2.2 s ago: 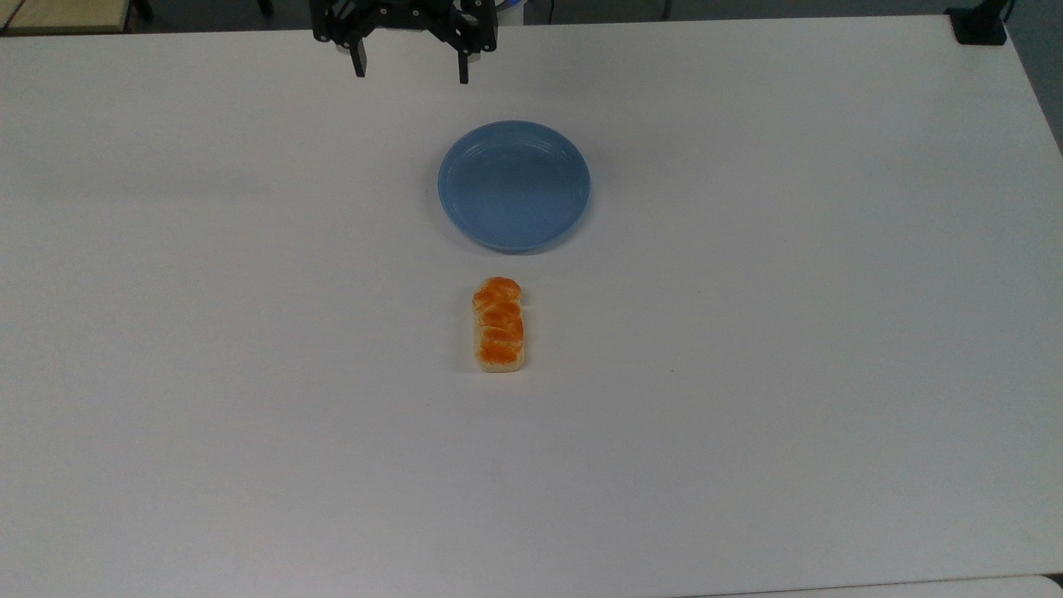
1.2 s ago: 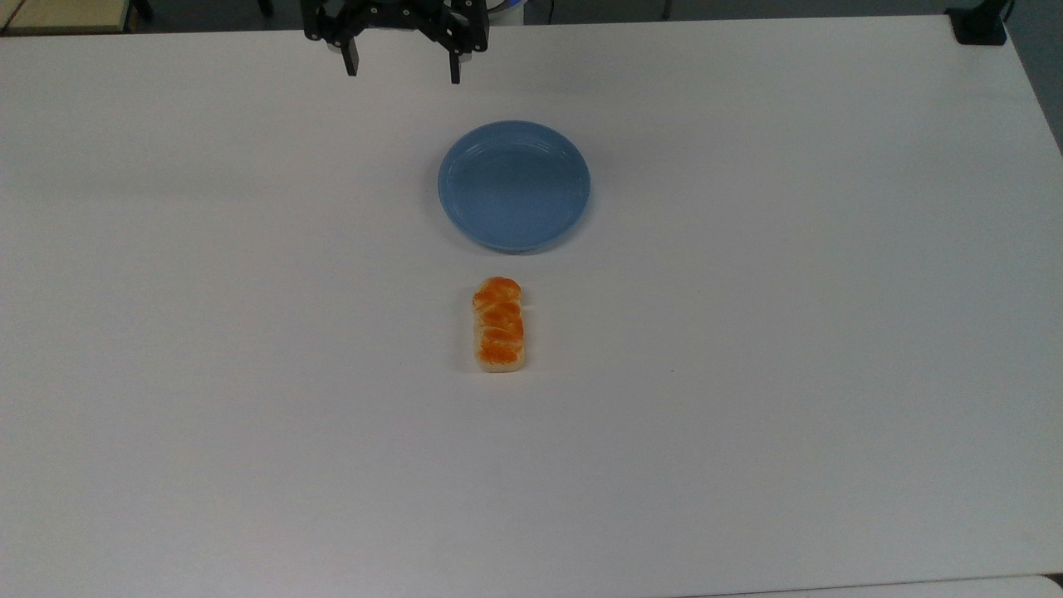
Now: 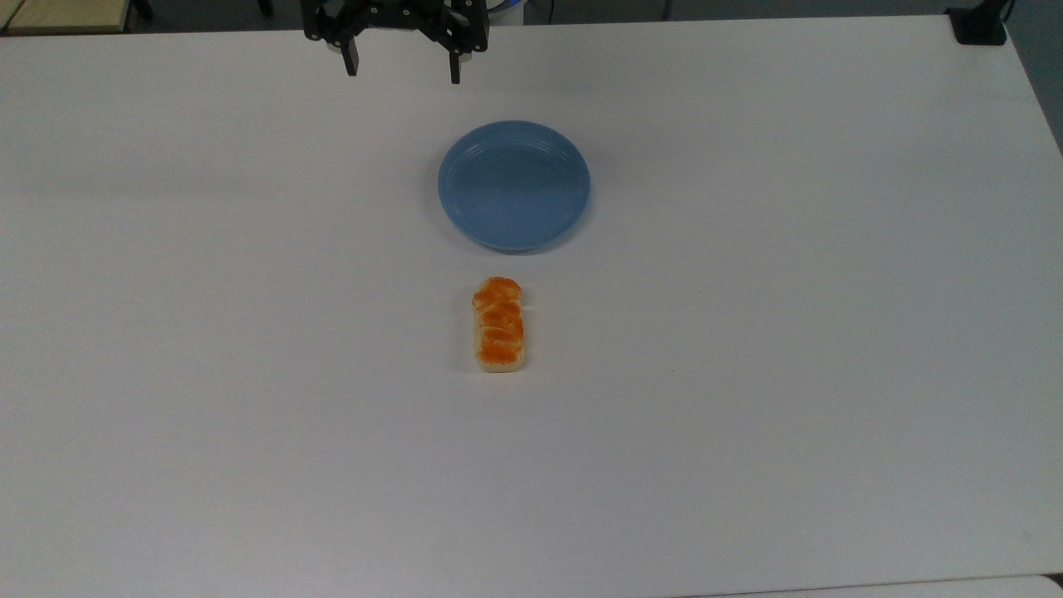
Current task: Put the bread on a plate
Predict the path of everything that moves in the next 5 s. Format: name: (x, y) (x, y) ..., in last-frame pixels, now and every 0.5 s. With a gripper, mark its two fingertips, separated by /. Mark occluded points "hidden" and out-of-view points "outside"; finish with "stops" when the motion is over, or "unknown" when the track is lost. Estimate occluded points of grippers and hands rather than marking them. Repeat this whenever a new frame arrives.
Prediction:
gripper: (358, 71)/(450, 76) (358, 71)/(450, 77) (358, 72)/(450, 78) (368, 96)/(459, 101) (372, 136)/(462, 140) (391, 186)/(479, 188) (441, 268)/(521, 265) (446, 272)/(528, 269) (360, 146)/(449, 152) (364, 160)/(452, 165) (363, 155)/(451, 160)

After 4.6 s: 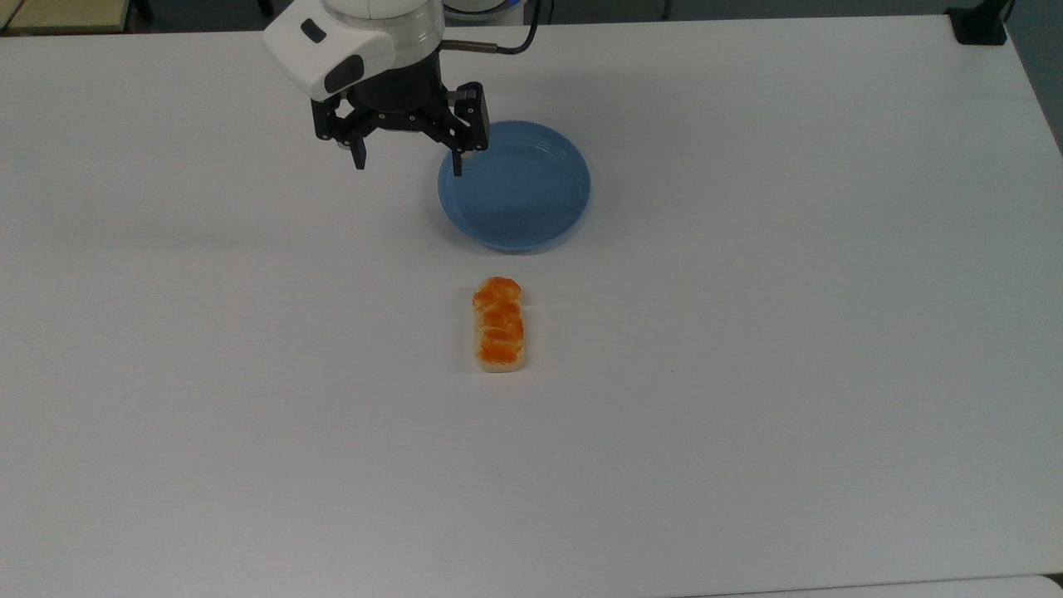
gripper: (365, 163)/(453, 168) (362, 153)/(450, 158) (349, 140)/(438, 147) (327, 140)/(415, 149) (322, 138)/(410, 150) stops

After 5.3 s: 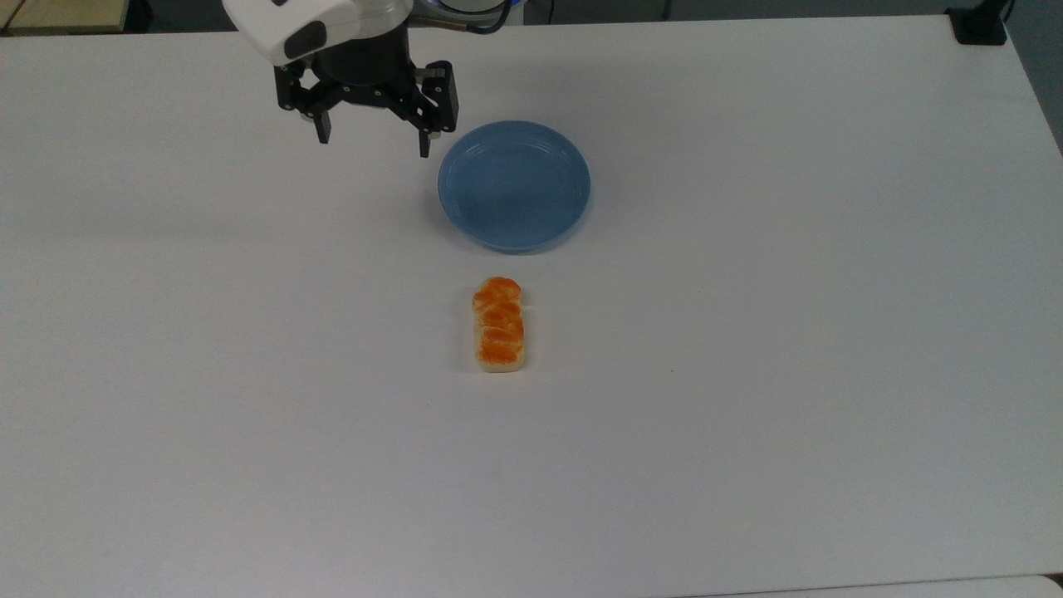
golden bread loaf: (500, 324) (500, 324) (500, 324) (508, 326) (510, 325) (502, 245) (506, 183) (519, 167) (517, 184) stops
gripper: (331, 138)/(420, 149) (423, 240)/(503, 241) (454, 314)/(529, 314) (482, 337)/(541, 336) (490, 338)/(533, 337) (481, 257)/(524, 256) (497, 166)/(537, 163) (503, 177)/(541, 175) (499, 201)/(538, 199) (484, 197)/(551, 195) (450, 162)/(527, 164)

